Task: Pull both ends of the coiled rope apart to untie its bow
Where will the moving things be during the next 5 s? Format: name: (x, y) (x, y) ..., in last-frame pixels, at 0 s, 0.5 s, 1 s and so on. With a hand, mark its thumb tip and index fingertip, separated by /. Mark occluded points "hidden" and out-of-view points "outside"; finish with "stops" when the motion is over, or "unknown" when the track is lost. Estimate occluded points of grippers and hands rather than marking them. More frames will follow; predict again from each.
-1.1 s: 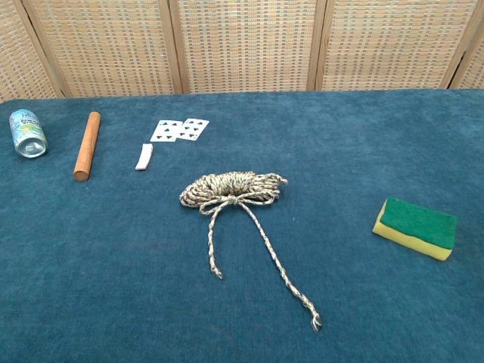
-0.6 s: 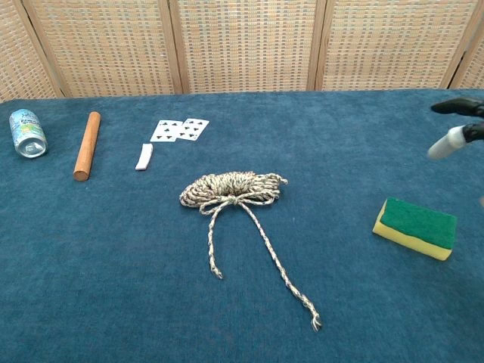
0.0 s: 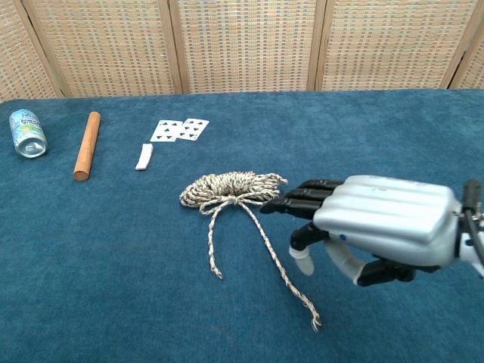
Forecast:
right robot hand: (330, 246)/(309, 272) (283, 274)/(272, 298) (291, 287)/(283, 309) (331, 270)/(322, 293) (353, 234)/(340, 246) (347, 236)/(323, 213) (338, 254)/(325, 236) (338, 255)/(331, 244) (339, 251)/(336, 245) (338, 239)/(335, 233) (338, 224)/(335, 218)

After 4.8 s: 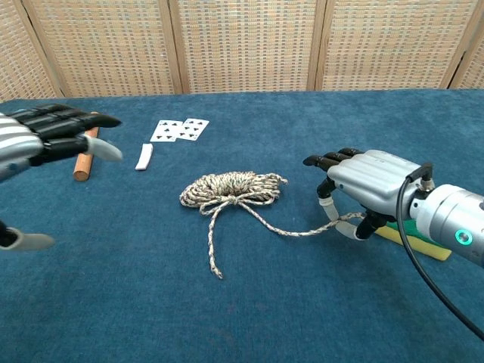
coiled braided rope: (238, 194) (238, 194) (238, 194) (238, 194) (238, 194) (238, 194) (238, 194) (238, 193) (234, 190) (225, 189) (210, 189)
left robot hand: (51, 241)/(120, 157) (141, 249)/(182, 207) (193, 255)/(217, 237) (212, 265)/(228, 254) (213, 268)/(228, 260) (213, 268)/(223, 263) (212, 268)/(217, 264) (201, 255)/(204, 252) (136, 204)/(140, 201) (36, 175)/(45, 162) (14, 194)/(47, 150)
right robot hand: (338, 225)/(335, 219) (337, 222)/(334, 216) (336, 221)/(333, 216) (336, 222)/(334, 216) (337, 221)/(334, 216) (337, 221)/(334, 215) (337, 221)/(335, 216) (338, 218)/(335, 213) (354, 197)/(352, 192) (410, 171)/(404, 163) (436, 149)/(425, 126)

